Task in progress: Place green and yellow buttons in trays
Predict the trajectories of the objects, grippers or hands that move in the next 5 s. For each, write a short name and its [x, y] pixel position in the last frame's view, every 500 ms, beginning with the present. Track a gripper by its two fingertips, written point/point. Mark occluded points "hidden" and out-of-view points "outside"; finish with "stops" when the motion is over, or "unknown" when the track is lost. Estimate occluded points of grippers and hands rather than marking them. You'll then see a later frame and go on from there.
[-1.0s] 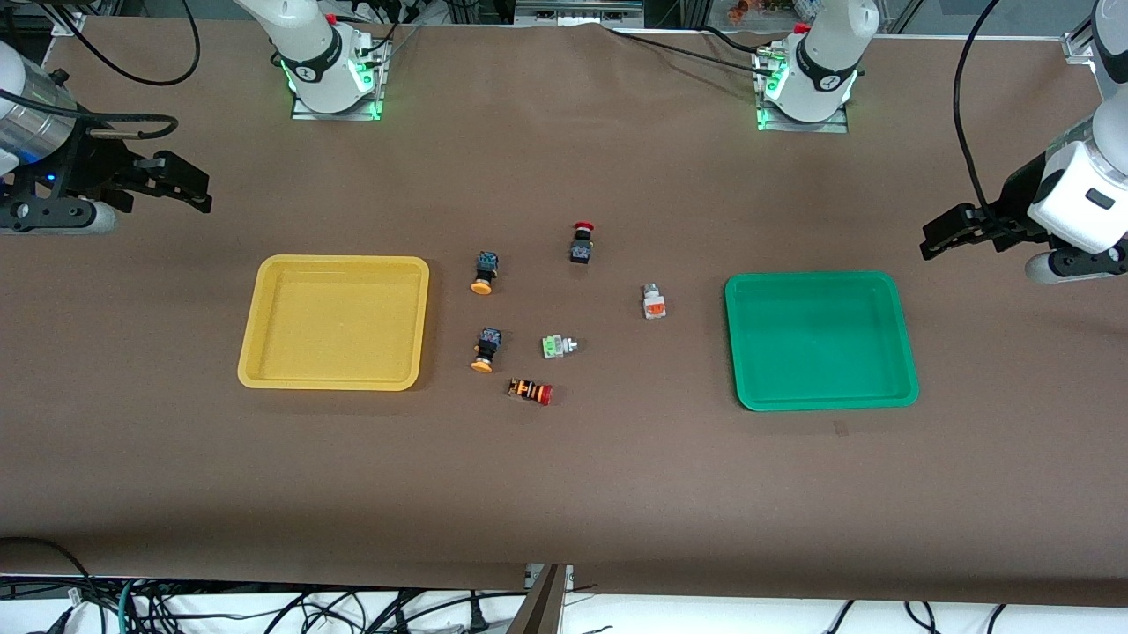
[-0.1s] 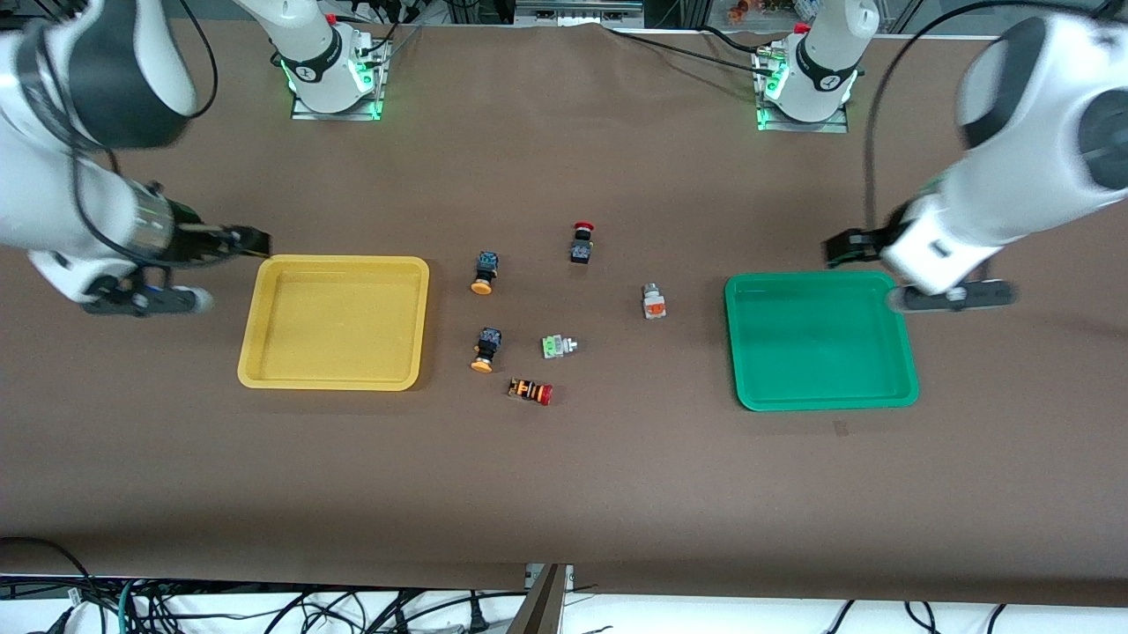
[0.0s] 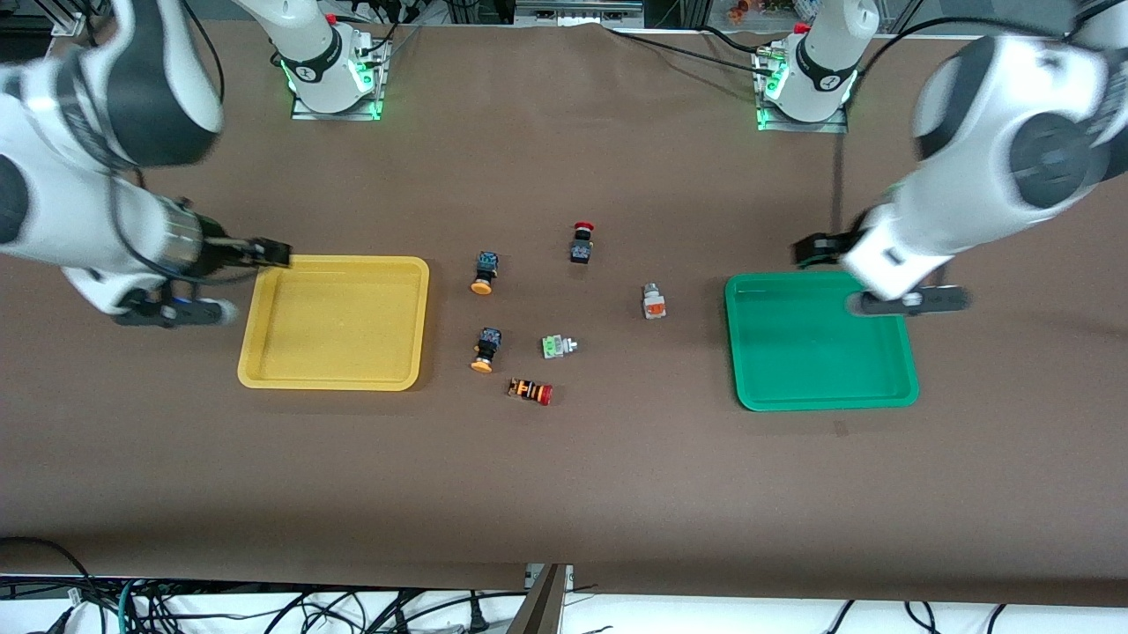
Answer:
black button with yellow cap: [485, 273] [485, 273] [485, 273] [444, 284] [382, 301] [334, 313] hidden [333, 319] hidden hidden hidden
black button with yellow cap: [487, 349] [487, 349] [487, 349] [487, 349] [487, 349] [487, 349] [487, 349] [487, 349] [453, 343] [401, 334] [372, 327]
white and orange button: [654, 301] [654, 301] hidden hidden hidden [773, 314] [767, 321] hidden hidden hidden [767, 321]
robot's left gripper: [800, 263]/[861, 260] [660, 307]/[710, 303] [636, 310]/[681, 306] [637, 309]/[665, 307] [693, 302]/[714, 300] [771, 324]/[791, 326] [748, 347]/[791, 341] [722, 365]/[756, 328] [702, 380]/[708, 327] [619, 370]/[618, 321] [573, 355]/[571, 309]
robot's right gripper: [226, 261]/[286, 262] [387, 282]/[435, 294] [458, 270]/[499, 285] [481, 266]/[500, 272] [409, 288]/[430, 292] [312, 309]/[333, 311] [357, 315]/[401, 323] [452, 325]/[491, 342] [470, 338]/[497, 349] [410, 334]/[430, 338] [358, 315]/[378, 317]

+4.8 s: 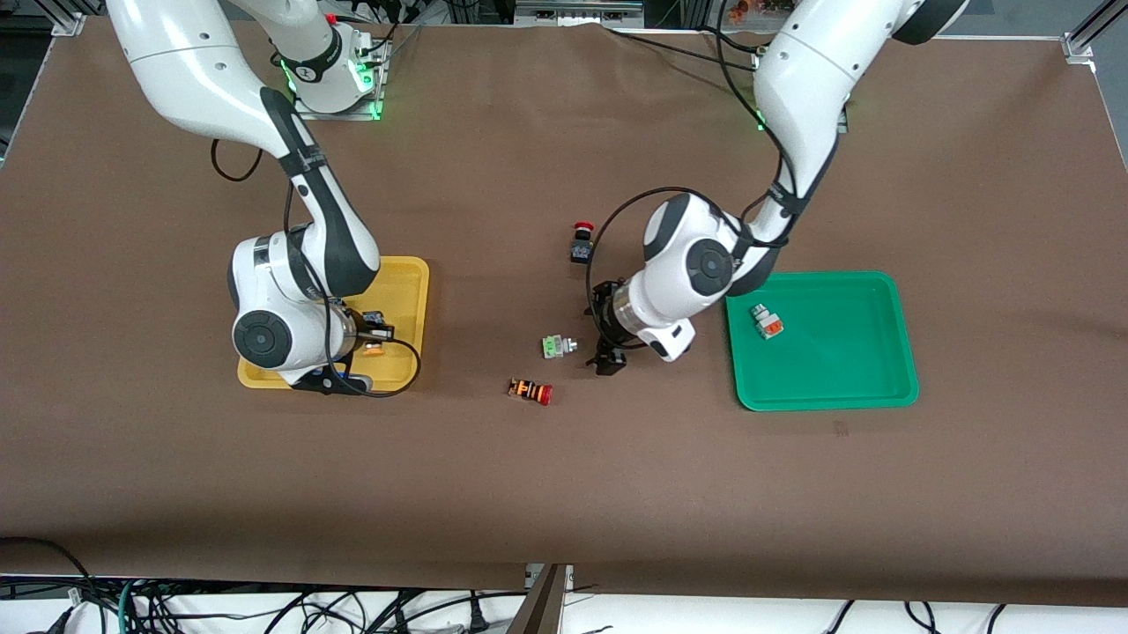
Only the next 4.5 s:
white and green button: [559, 347] [559, 347] [559, 347] [576, 342] [626, 327] [732, 323] [813, 321] [816, 321] [810, 322] [806, 322]
robot's left gripper: [589, 364]/[587, 317] [566, 358]/[563, 315] [559, 359]/[558, 323] [562, 368]/[561, 349] [620, 339]/[628, 320] [731, 332]/[748, 318] [808, 329]/[829, 323] [801, 335]/[836, 326] [861, 344]/[916, 330] [930, 290]/[994, 285]
robot's right gripper: [362, 327]/[383, 329] [329, 313]/[365, 316] [183, 267]/[245, 264] [136, 199]/[204, 195] [134, 183]/[202, 179] [133, 192]/[200, 189] stops

